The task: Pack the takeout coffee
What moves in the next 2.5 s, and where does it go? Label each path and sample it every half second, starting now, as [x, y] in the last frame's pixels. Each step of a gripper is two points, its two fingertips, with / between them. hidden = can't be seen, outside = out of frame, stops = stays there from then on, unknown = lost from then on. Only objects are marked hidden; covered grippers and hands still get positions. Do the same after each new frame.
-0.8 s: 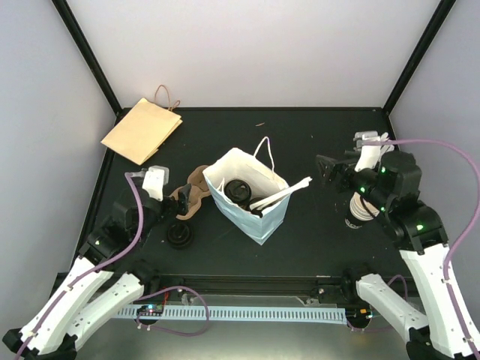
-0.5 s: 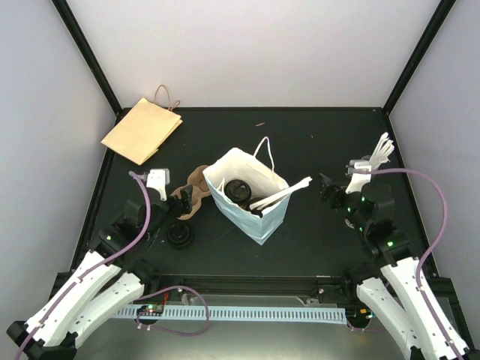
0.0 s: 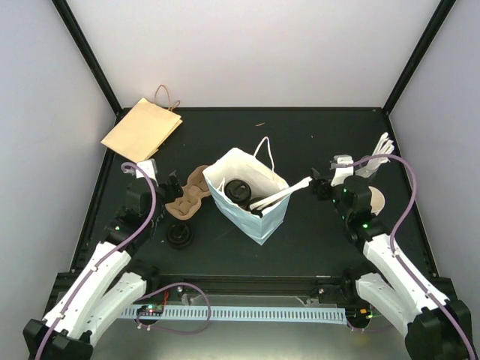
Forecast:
right gripper: [312, 168]/[313, 193] [320, 162]/[321, 185] [324, 163]/[323, 187] [327, 164]/[324, 187] stops

